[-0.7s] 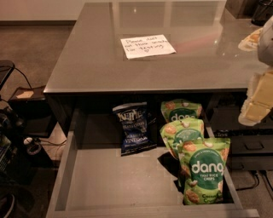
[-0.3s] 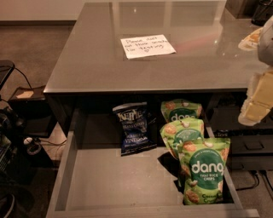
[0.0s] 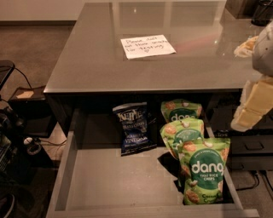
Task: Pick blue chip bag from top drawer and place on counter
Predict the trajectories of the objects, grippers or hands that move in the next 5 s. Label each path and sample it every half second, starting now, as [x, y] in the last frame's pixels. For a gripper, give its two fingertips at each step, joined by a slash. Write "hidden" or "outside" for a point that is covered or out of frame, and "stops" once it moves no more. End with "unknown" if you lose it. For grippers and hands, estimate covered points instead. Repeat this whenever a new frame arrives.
robot gripper: [237, 129]/[235, 53] [209, 143]/[212, 73] [183, 153]/[192, 92] [164, 159]/[179, 105] [158, 160]/[174, 107] [142, 159]/[160, 109] [125, 158]/[146, 110] [123, 154]/[145, 108] [121, 147]/[145, 105] [122, 145]/[147, 106] [122, 146]/[147, 109]

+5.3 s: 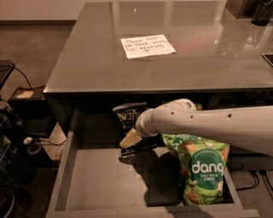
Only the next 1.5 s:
robot gripper: [122, 146]/[146, 111] [123, 143]/[143, 115] [126, 138]/[139, 121] [129, 133]/[136, 126]

